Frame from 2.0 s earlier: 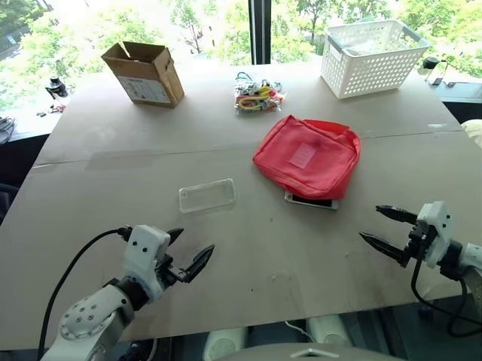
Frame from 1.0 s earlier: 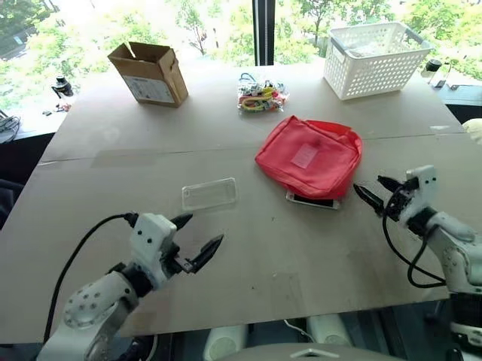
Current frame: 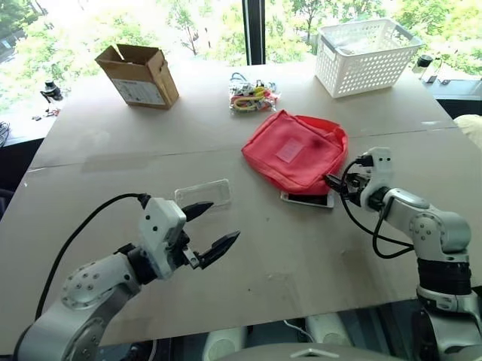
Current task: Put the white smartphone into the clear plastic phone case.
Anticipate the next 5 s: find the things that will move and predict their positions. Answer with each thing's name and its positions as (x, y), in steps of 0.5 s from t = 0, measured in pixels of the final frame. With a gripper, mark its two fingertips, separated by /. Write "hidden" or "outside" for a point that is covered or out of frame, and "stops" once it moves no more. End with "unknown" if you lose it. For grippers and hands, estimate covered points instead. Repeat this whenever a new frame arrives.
red fabric pouch: (295, 152) (295, 141) (381, 131) (389, 132) (390, 132) (393, 133) (393, 133) (393, 133) (392, 133) (390, 132) (387, 134)
clear plastic phone case: (203, 196) (203, 196) (203, 196) (206, 195) (209, 194) (212, 195) (288, 240) (282, 240) stops
left gripper: (214, 202)/(240, 231) (217, 206)/(243, 235) (230, 192)/(257, 220) (200, 188)/(223, 213) (203, 191)/(219, 216) (218, 202)/(221, 205) (292, 250)/(294, 254) (282, 227)/(286, 251) (260, 201)/(269, 236) (233, 184)/(247, 218) (238, 183)/(252, 218)
right gripper: (327, 174)/(323, 178) (341, 149)/(339, 152) (426, 135)/(423, 140) (346, 160)/(336, 186) (322, 182)/(319, 221) (325, 186)/(321, 224) (344, 196)/(343, 233) (350, 199)/(349, 237) (344, 186)/(340, 220) (319, 180)/(315, 210) (315, 193)/(316, 205)

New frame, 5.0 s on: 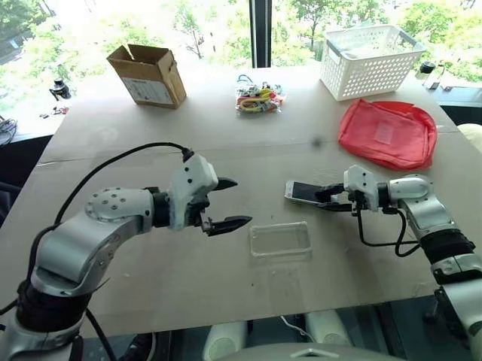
red fabric pouch: (387, 134) (389, 131) (389, 131) (388, 131) (389, 131) (395, 135) stops
white smartphone: (311, 193) (310, 194) (310, 194) (309, 194) (311, 193) (316, 194) (317, 196) (315, 206) (311, 218) (307, 230) (306, 234)
left gripper: (238, 183)/(252, 218) (258, 195)/(260, 197) (261, 193)/(261, 195) (261, 189)/(262, 192) (262, 187)/(263, 189) (261, 185)/(262, 187) (261, 185)/(262, 187) (270, 191)/(271, 193) (287, 204)/(288, 206) (289, 228)/(290, 231) (288, 232)/(289, 235)
right gripper: (315, 193)/(316, 205) (316, 180)/(315, 196) (318, 179)/(318, 200) (319, 177)/(319, 200) (322, 171)/(318, 205) (330, 181)/(327, 209) (331, 187)/(329, 211) (327, 193)/(330, 220) (321, 201)/(327, 230) (317, 212)/(324, 242) (317, 216)/(324, 247)

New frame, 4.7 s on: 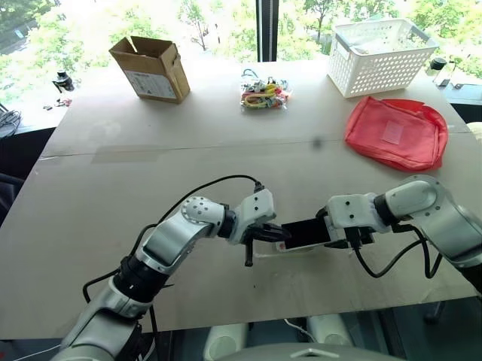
left gripper: (290, 233)/(291, 236) (287, 230)/(288, 234) (284, 228)/(285, 231) (285, 228)/(285, 230) (284, 228)/(285, 230) (284, 233)/(285, 236) (285, 241)/(285, 244) (286, 240)/(287, 243) (287, 236)/(287, 239) (272, 231)/(273, 234) (263, 233)/(264, 236)
right gripper: (316, 215)/(324, 245) (317, 217)/(323, 247) (317, 220)/(323, 250) (307, 208)/(311, 244) (299, 222)/(299, 240) (293, 232)/(293, 236) (293, 227)/(293, 230) (305, 228)/(305, 231) (329, 234)/(329, 238) (337, 236)/(338, 240) (338, 235)/(338, 238)

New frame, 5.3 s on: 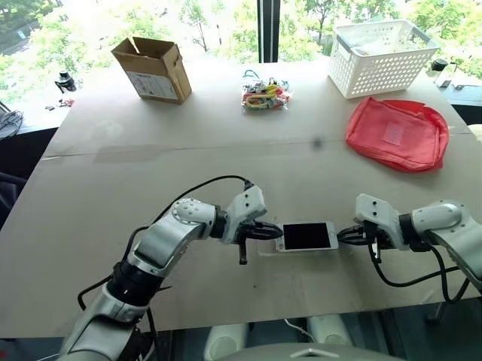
red fabric pouch: (398, 135) (398, 135) (398, 135) (396, 134) (398, 135) (397, 135) (397, 135) (396, 135) (395, 134) (393, 137) (386, 140)
white smartphone: (307, 236) (308, 237) (308, 237) (307, 237) (311, 238) (305, 237) (302, 230) (300, 219) (298, 208) (296, 207) (292, 210)
clear plastic phone case: (288, 239) (290, 239) (290, 239) (288, 239) (296, 240) (301, 239) (301, 232) (299, 220) (298, 209) (296, 209) (292, 211)
left gripper: (282, 231)/(283, 234) (283, 234)/(284, 237) (285, 233)/(286, 236) (265, 214)/(266, 216) (263, 230)/(264, 233) (270, 236)/(271, 239) (274, 230)/(275, 233) (280, 220)/(280, 222) (285, 210)/(286, 212) (283, 207)/(283, 209) (281, 208)/(281, 210)
right gripper: (337, 235)/(337, 238) (338, 233)/(339, 237) (338, 232)/(339, 235) (337, 232)/(338, 235) (341, 233)/(342, 236) (333, 230)/(334, 233) (331, 217)/(332, 221) (332, 198)/(332, 201) (333, 179)/(332, 182) (327, 189)/(326, 193) (320, 204)/(320, 208)

